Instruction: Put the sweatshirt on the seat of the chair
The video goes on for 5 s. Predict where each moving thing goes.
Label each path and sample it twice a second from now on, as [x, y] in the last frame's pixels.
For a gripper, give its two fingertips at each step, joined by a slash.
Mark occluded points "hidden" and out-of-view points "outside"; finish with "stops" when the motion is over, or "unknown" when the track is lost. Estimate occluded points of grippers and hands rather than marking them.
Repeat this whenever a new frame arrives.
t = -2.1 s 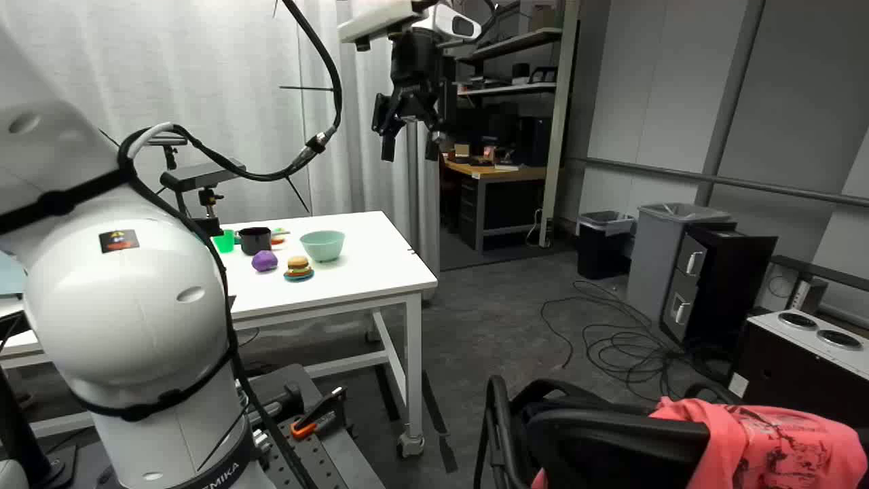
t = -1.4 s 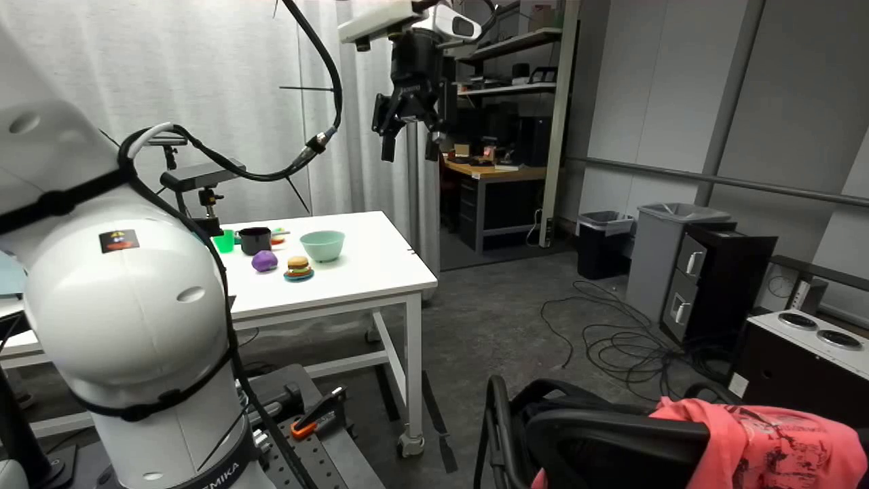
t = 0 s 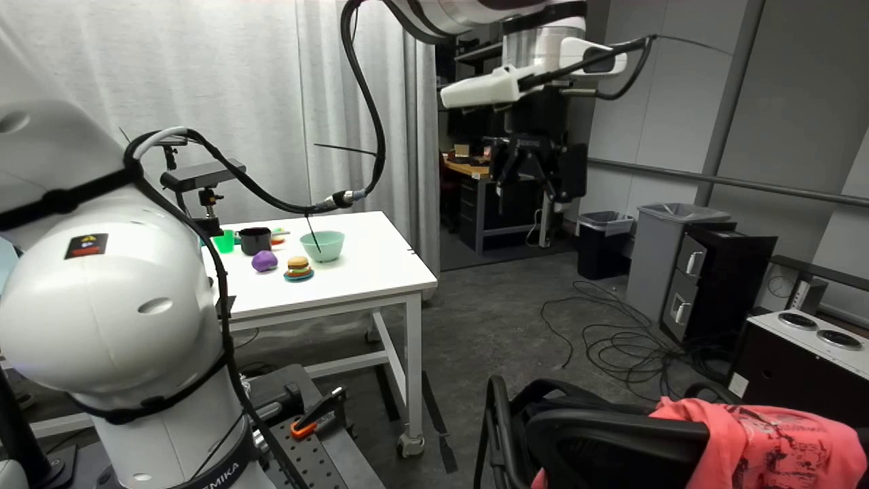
gripper: [553, 229]/[509, 215] [617, 268]/[570, 246] [626, 280]/[581, 257] [634, 283]/[585, 262] [676, 294]/[615, 279] [714, 321]/[648, 306] [728, 357]/[658, 343] [742, 377]/[669, 371] [739, 399]/[664, 398] [786, 422]/[706, 429] [772, 424]/[738, 429]

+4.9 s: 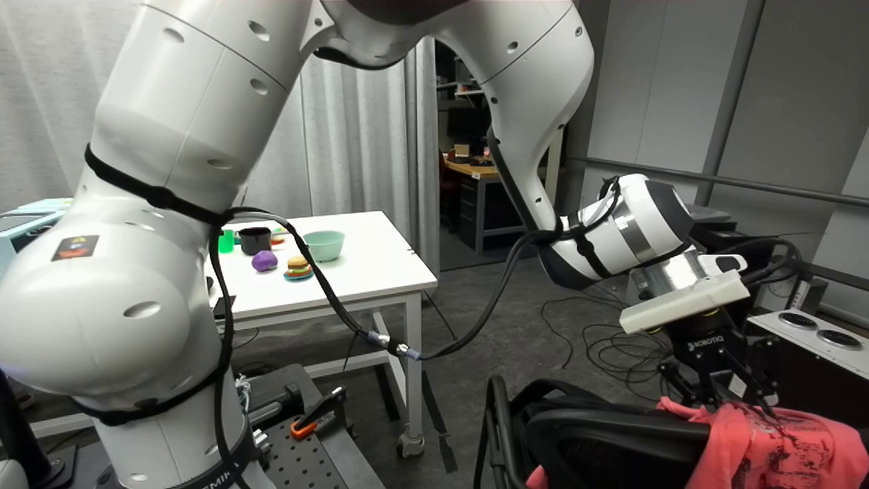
coral pink sweatshirt: [762, 451] [767, 441] [771, 407] [776, 371] [762, 316] [743, 257] [717, 215] [682, 273] [645, 375] [626, 410] [620, 402]
gripper: [775, 424]/[735, 429] [779, 411]/[769, 412] [829, 336]/[817, 338] [842, 245]/[829, 248] [825, 151]/[813, 155] [803, 93]/[793, 97] [743, 84]/[736, 86] [702, 128]/[696, 129] [698, 190]/[674, 189] [720, 214]/[671, 212] [736, 224]/[681, 224]

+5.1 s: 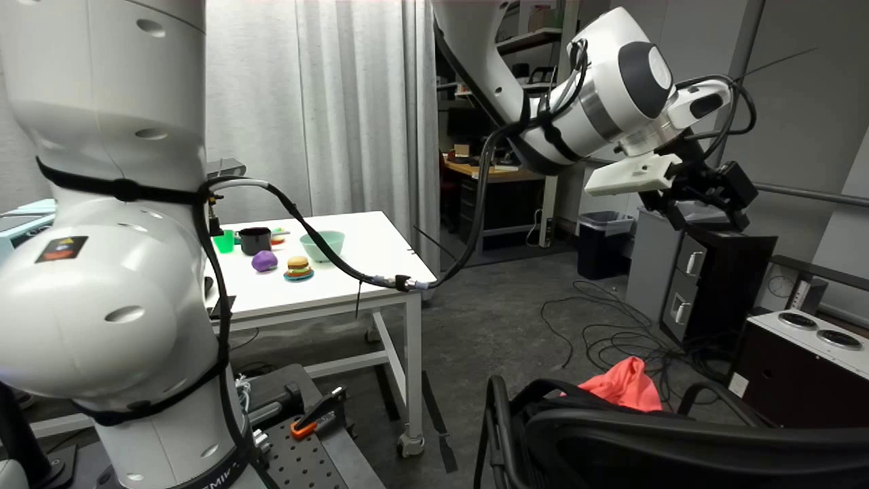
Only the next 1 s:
gripper: [740, 226]/[683, 226] [767, 240]/[699, 239] [765, 241]/[697, 239]

